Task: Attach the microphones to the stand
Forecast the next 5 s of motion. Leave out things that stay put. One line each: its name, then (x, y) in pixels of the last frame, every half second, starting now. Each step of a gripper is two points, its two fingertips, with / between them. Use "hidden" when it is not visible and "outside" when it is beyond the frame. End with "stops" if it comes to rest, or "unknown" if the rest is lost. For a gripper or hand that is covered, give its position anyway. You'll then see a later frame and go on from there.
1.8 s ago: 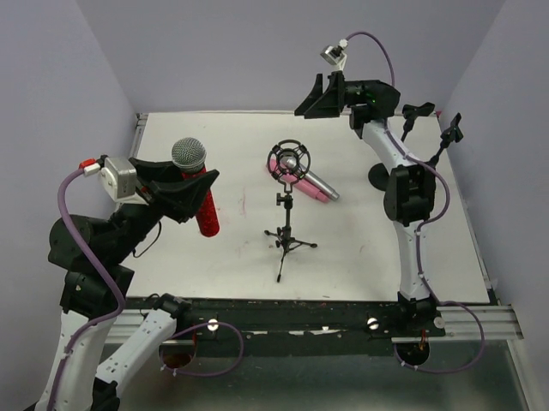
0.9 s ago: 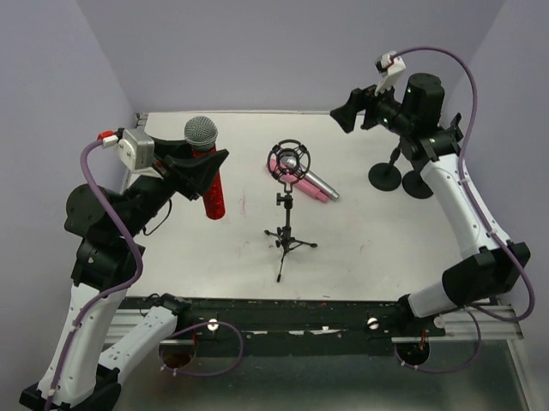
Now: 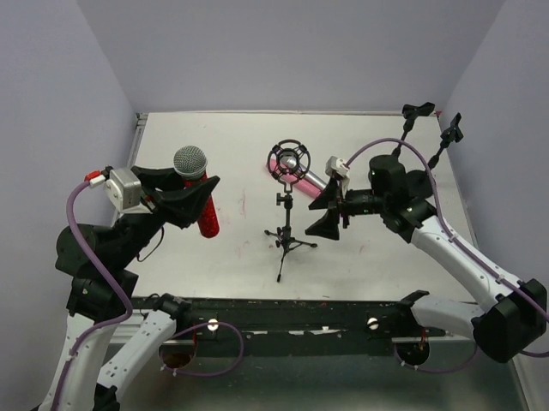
red microphone: (198, 189) (198, 190) (198, 191) (198, 187) (206, 161) (230, 120) (244, 113) (249, 119) (247, 129) (246, 138) (247, 135)
black tripod stand with ring mount: (288, 205) (288, 205) (287, 205) (277, 205) (259, 204) stops
robot's left gripper: (204, 162)/(217, 174) (201, 164)/(214, 175) (204, 163)/(216, 173) (205, 162)/(218, 172) (202, 133)/(216, 144) (241, 88)/(254, 98) (251, 83)/(264, 96) (258, 91)/(269, 104) (259, 100)/(270, 115) (254, 114)/(265, 130) (256, 111)/(268, 127)
robot's right gripper: (305, 231)/(308, 208) (283, 236)/(286, 213) (278, 233)/(280, 212) (272, 226)/(272, 223) (255, 225)/(254, 222) (257, 225)/(256, 222) stops

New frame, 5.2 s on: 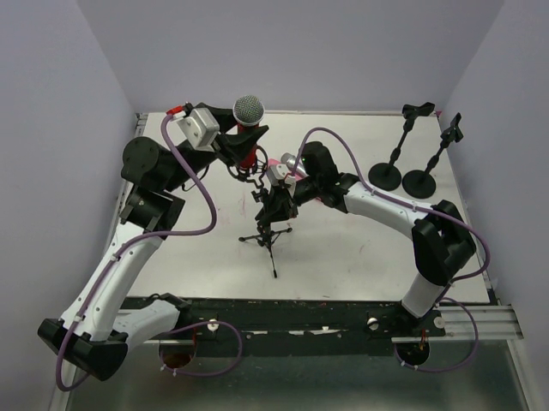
red microphone: (248, 131) (240, 127) (243, 141) (245, 151) (245, 159) (246, 163) stops
robot's left gripper: (256, 110)/(267, 125) (244, 101)/(256, 110) (241, 111)/(254, 119) (249, 133)/(260, 142) (250, 149)/(261, 158) (239, 144)/(261, 158) (213, 164)/(241, 184) (223, 201)/(245, 215) (253, 207)/(271, 228) (258, 199)/(273, 217) (271, 204)/(276, 210)
robot's right gripper: (258, 222)/(257, 219) (258, 223)/(257, 220) (258, 223)/(257, 220) (258, 223)/(257, 221) (258, 223)/(257, 221) (264, 235)/(257, 221) (273, 231)/(266, 212) (294, 223)/(289, 200) (313, 249)/(311, 220) stops

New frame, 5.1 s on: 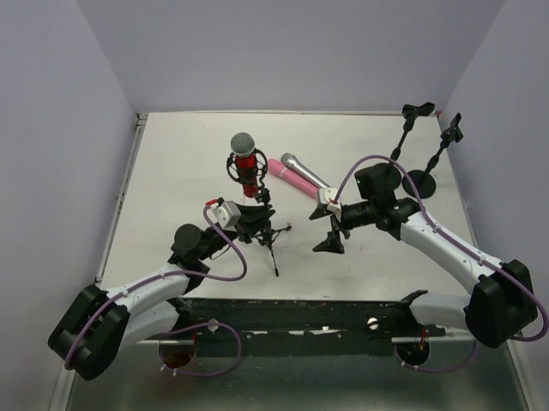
red microphone: (246, 164) (196, 125) (136, 80) (136, 85) (135, 97) (133, 103) stops
black tripod stand with ring mount: (261, 205) (218, 168) (167, 125) (165, 129) (165, 134) stops
robot's left gripper: (274, 207)/(274, 208) (248, 178)/(248, 178) (182, 113)/(182, 113) (176, 120)/(176, 120) (173, 124)/(179, 125) (163, 121)/(185, 127) (154, 145)/(184, 149) (152, 162)/(183, 160) (207, 194)/(233, 204) (208, 198)/(234, 212) (208, 198)/(235, 212)
robot's right gripper: (313, 248)/(310, 219) (313, 249)/(310, 220) (315, 251)/(311, 222) (315, 253)/(311, 225) (315, 254)/(311, 226) (316, 254)/(312, 225) (317, 252)/(312, 222) (326, 216)/(334, 189) (401, 145)/(431, 143) (393, 167)/(419, 158) (386, 162)/(406, 153)

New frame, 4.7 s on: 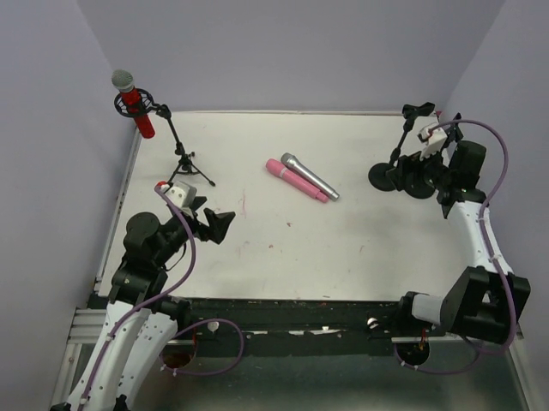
black round-base clip stand: (397, 152) (397, 152) (396, 151) (374, 153) (313, 179) (273, 213) (285, 213) stops
robot's left gripper: (208, 198)/(234, 212) (209, 198)/(235, 212) (209, 199)/(236, 212) (210, 199)/(236, 212) (207, 197)/(234, 210) (204, 196)/(231, 210) (204, 196)/(232, 210) (227, 200)/(248, 221) (265, 204)/(286, 222) (277, 193)/(297, 201) (292, 192)/(293, 192)
robot's right gripper: (388, 172)/(412, 161) (386, 151)/(403, 143) (390, 141)/(404, 135) (390, 139)/(392, 138) (290, 176)/(291, 174) (256, 203)/(257, 201) (276, 215)/(277, 205) (302, 224)/(303, 198) (316, 208)/(322, 184) stops

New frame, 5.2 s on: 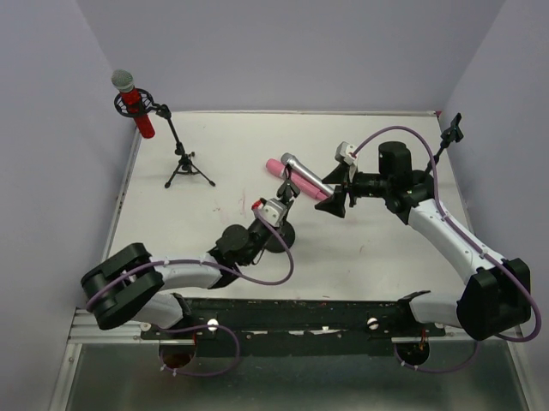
black round-base clip stand: (282, 215) (283, 206) (287, 211) (282, 211) (282, 211) (282, 211) (282, 210) (281, 209) (277, 205) (295, 203) (290, 209)
robot's left gripper: (290, 196)/(292, 198) (298, 194)/(299, 196) (302, 199)/(302, 201) (282, 182)/(293, 209) (267, 196)/(289, 217) (276, 198)/(291, 207) (279, 197)/(291, 205) (281, 192)/(288, 197) (283, 192)/(283, 192) (301, 189)/(301, 189) (296, 195)/(296, 196)

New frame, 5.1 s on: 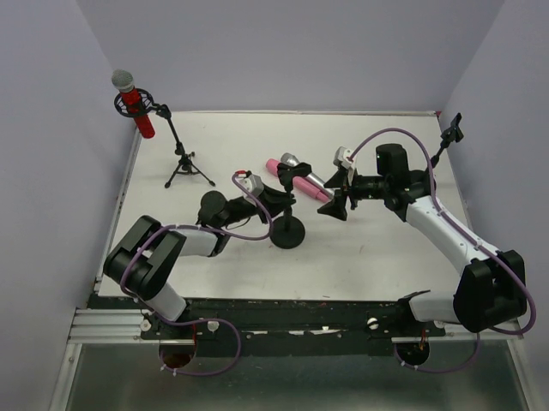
silver microphone: (309, 176) (309, 176) (309, 176) (309, 176) (309, 176) (310, 175) (312, 172) (313, 173) (314, 167) (318, 155) (318, 164)
robot's left gripper: (293, 194)/(295, 198) (268, 184)/(284, 207) (229, 175)/(255, 193) (216, 204)/(242, 223) (216, 202)/(242, 222) (216, 202)/(242, 222) (216, 202)/(242, 222) (216, 202)/(242, 222) (217, 201)/(243, 223) (239, 200)/(257, 230) (265, 165)/(277, 200)
robot's right gripper: (318, 209)/(324, 186) (318, 210)/(324, 186) (318, 198)/(330, 180) (315, 176)/(329, 166) (311, 182)/(322, 174) (312, 183)/(323, 176) (317, 186)/(327, 177) (318, 186)/(324, 181) (325, 172)/(330, 167) (327, 175)/(328, 167) (327, 185)/(326, 176)

